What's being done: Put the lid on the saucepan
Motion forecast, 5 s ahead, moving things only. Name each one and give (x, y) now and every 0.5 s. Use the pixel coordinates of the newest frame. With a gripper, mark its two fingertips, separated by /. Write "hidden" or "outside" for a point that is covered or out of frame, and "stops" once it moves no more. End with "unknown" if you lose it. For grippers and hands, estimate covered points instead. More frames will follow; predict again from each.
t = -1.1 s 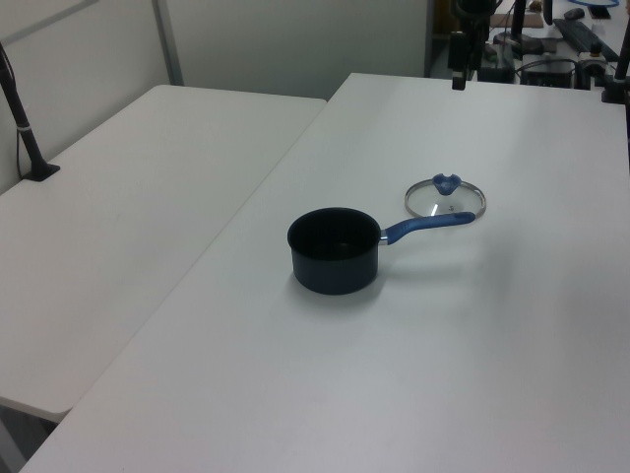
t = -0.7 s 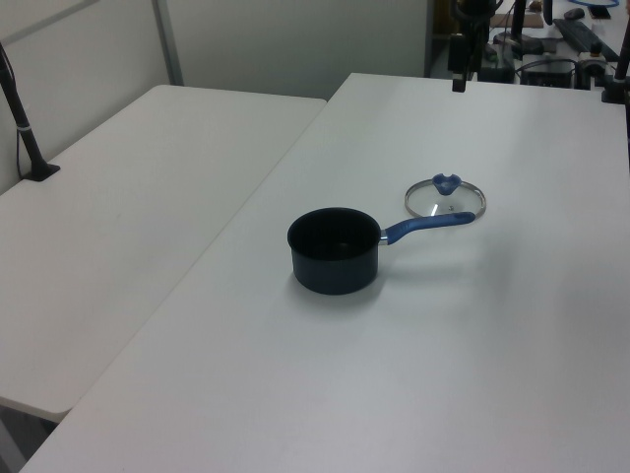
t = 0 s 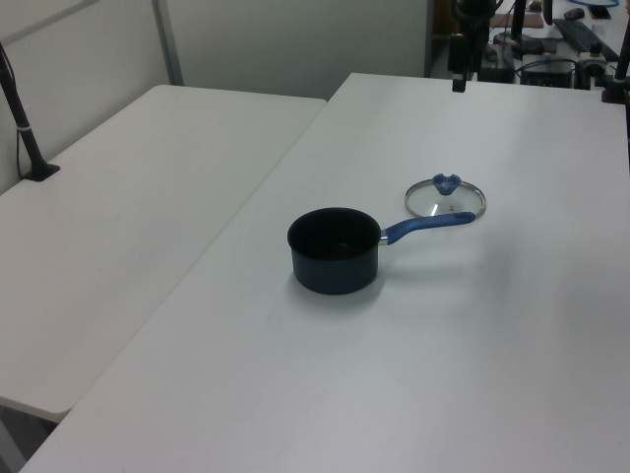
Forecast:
glass lid with blue knob: (446, 198) (446, 198) (446, 198) (446, 198) (446, 198) (446, 198) (446, 197) (443, 177) (415, 143) (374, 166) (342, 222)
gripper: (474, 73)/(459, 92) (473, 76)/(458, 95) (472, 80)/(458, 99) (456, 112)/(456, 131) (452, 158)/(454, 177) (448, 175)/(450, 193) (447, 184)/(448, 198) (448, 170)/(448, 183) (423, 127)/(415, 139) (378, 155)/(363, 166) (351, 210)/(333, 222)

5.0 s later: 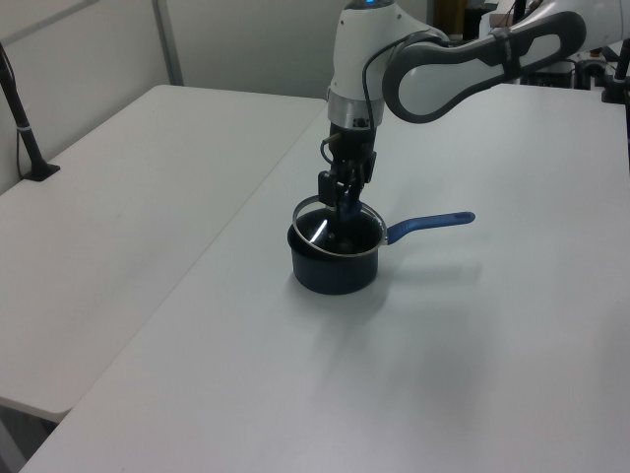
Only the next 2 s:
gripper: (351, 210)/(333, 222) (347, 208)/(329, 219) (345, 213)/(326, 225) (348, 198)/(320, 215) (400, 142)/(381, 166)

